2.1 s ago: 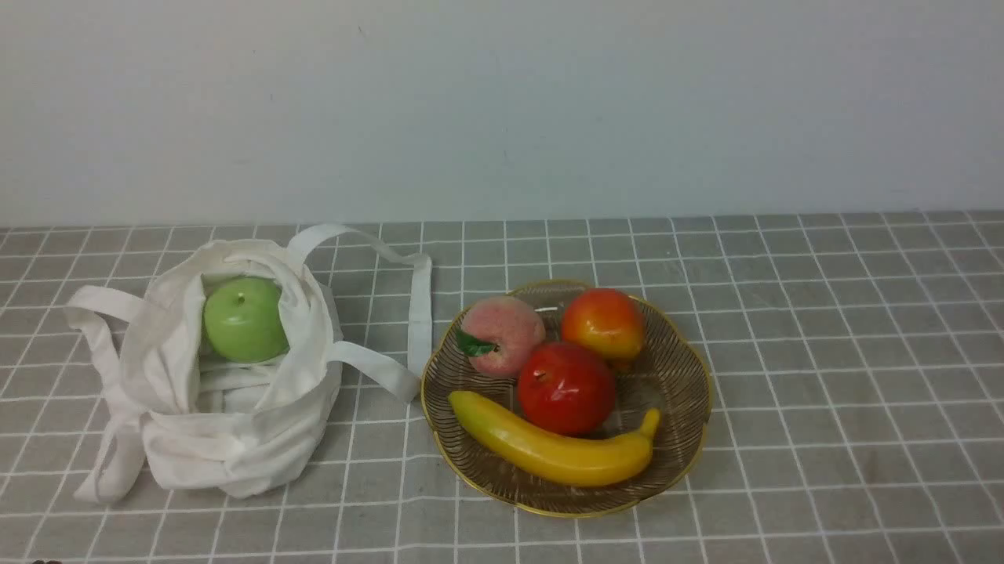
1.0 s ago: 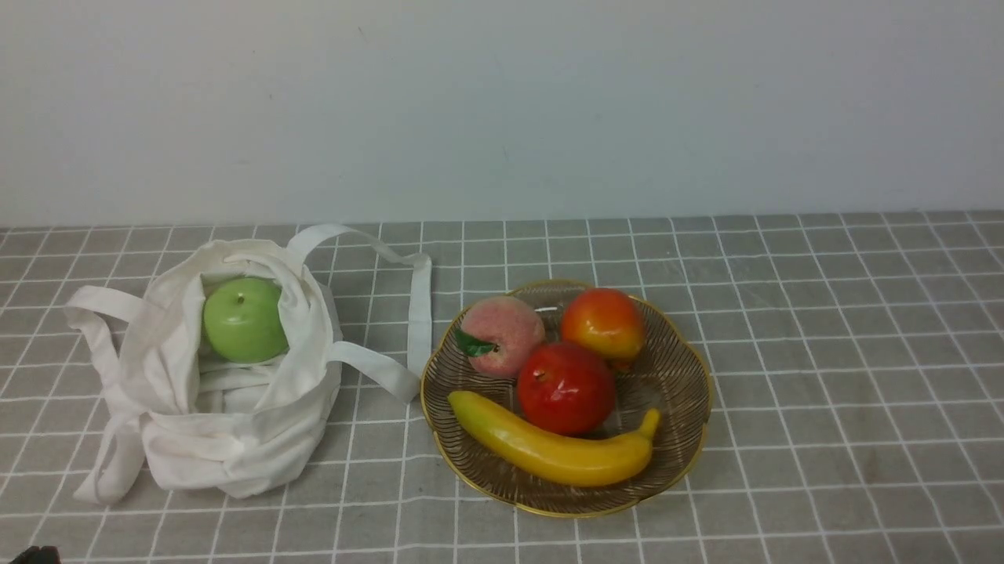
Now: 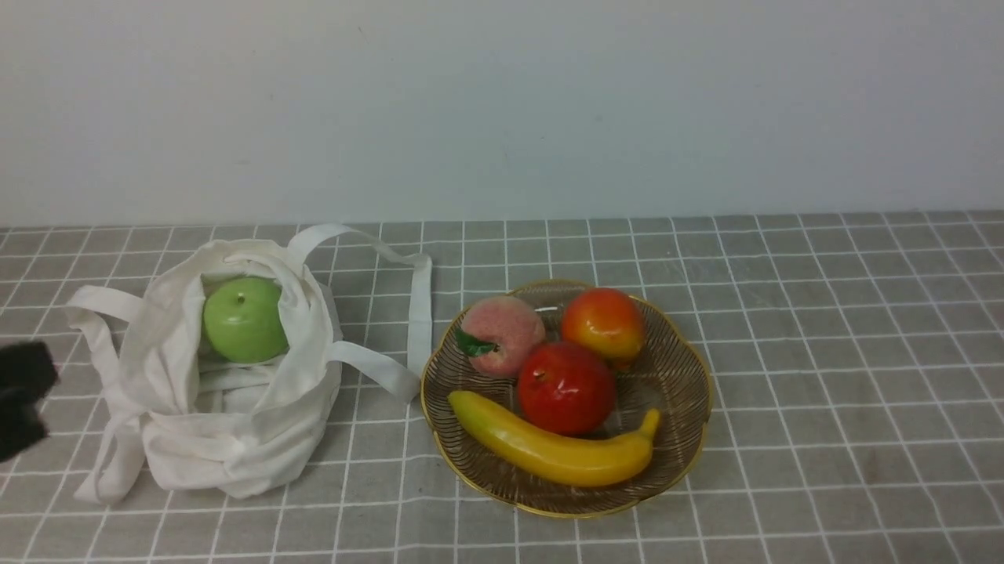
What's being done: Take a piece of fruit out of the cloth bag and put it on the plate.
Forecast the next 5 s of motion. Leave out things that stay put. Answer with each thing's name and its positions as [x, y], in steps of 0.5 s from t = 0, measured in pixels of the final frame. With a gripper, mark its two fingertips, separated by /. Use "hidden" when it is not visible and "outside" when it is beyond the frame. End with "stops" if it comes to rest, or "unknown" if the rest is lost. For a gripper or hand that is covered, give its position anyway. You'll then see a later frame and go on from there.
robot's left gripper: [29, 351]/[29, 351] [183, 371]/[187, 371] [206, 285]/[260, 292] [221, 281]/[279, 288] [226, 292]/[277, 301] [220, 304]/[233, 306] [201, 268]/[207, 270] [203, 294]/[267, 315] [212, 302]/[276, 323] [215, 263]/[281, 288] [222, 281]/[284, 307]

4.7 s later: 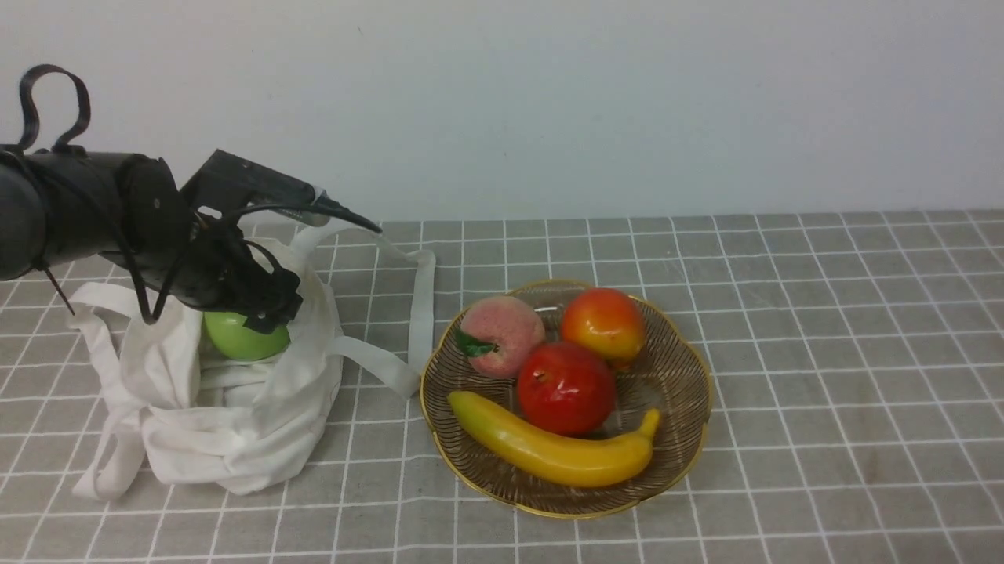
robot's left gripper: [224, 285]/[286, 310] [223, 287]/[289, 313] [229, 292]/[287, 316] [214, 282]/[220, 285] [208, 282]/[224, 291] [200, 298]/[264, 333] [214, 294]/[271, 322] [201, 299]/[212, 304] [199, 270]/[208, 273] [172, 328]/[241, 302] [193, 339]/[253, 303]

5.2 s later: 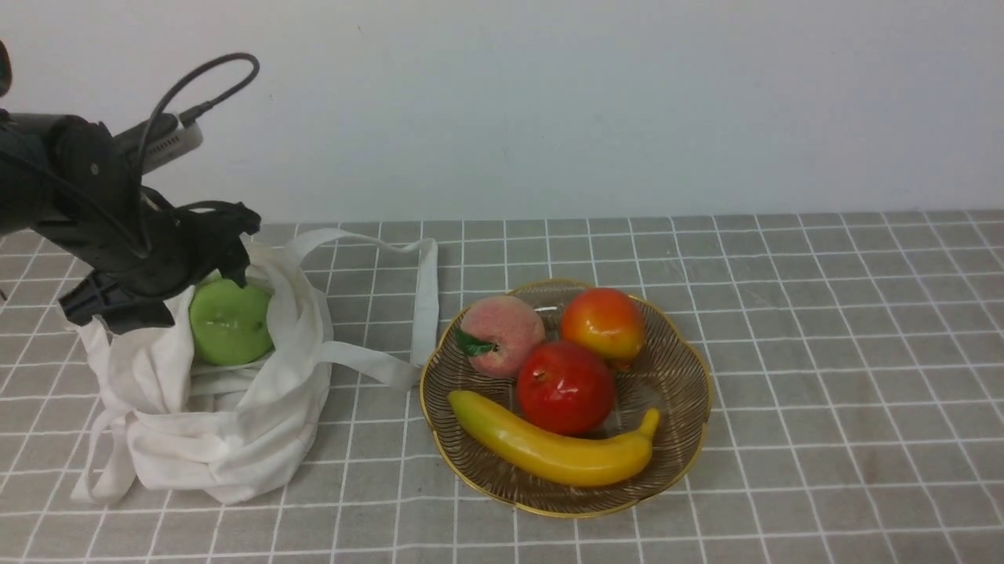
green apple: [231, 323] [231, 323] [231, 323] [235, 314] [238, 304] [244, 299] [244, 314] [223, 291] [271, 254] [442, 269] [622, 323]
white cloth bag: [216, 370] [216, 370] [216, 370] [218, 361] [220, 353] [221, 348] [220, 362] [214, 367] [196, 367] stops
robot's left gripper: [176, 312]/[237, 280] [150, 330]/[216, 292] [174, 321]/[224, 270] [197, 349]/[237, 281] [209, 344]/[243, 276] [224, 326]/[256, 267] [212, 342]/[261, 291] [180, 304]/[238, 255] [184, 282]/[251, 238] [433, 252]/[498, 224] [578, 324]/[648, 298]

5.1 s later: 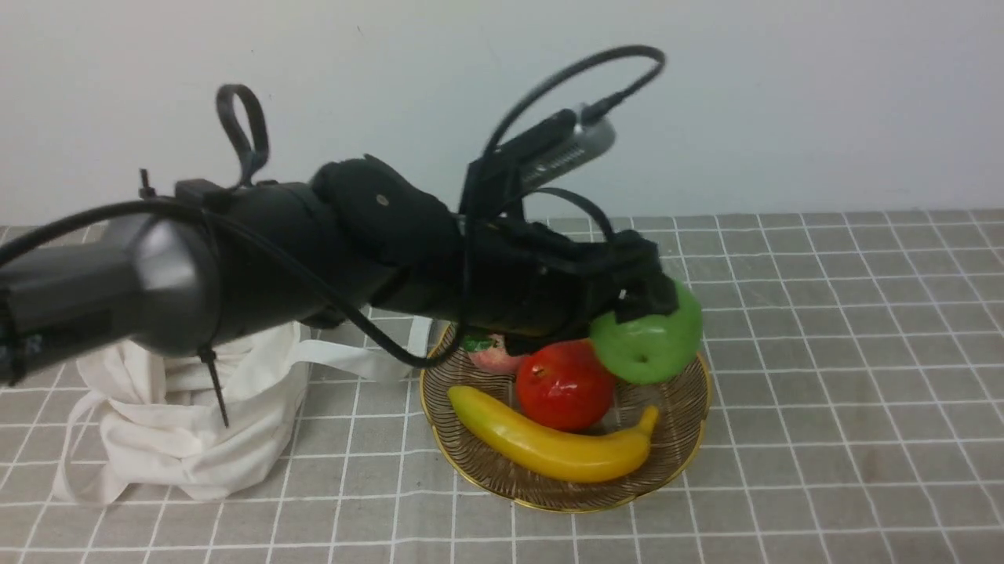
green apple: [646, 331] [665, 342] [668, 353] [655, 372] [643, 357] stops
robot's left gripper: [591, 324]/[662, 300] [625, 341]/[696, 323] [628, 341]/[697, 326] [627, 335]/[707, 332] [651, 302]/[716, 297] [616, 71]/[616, 71] outside outside outside outside outside

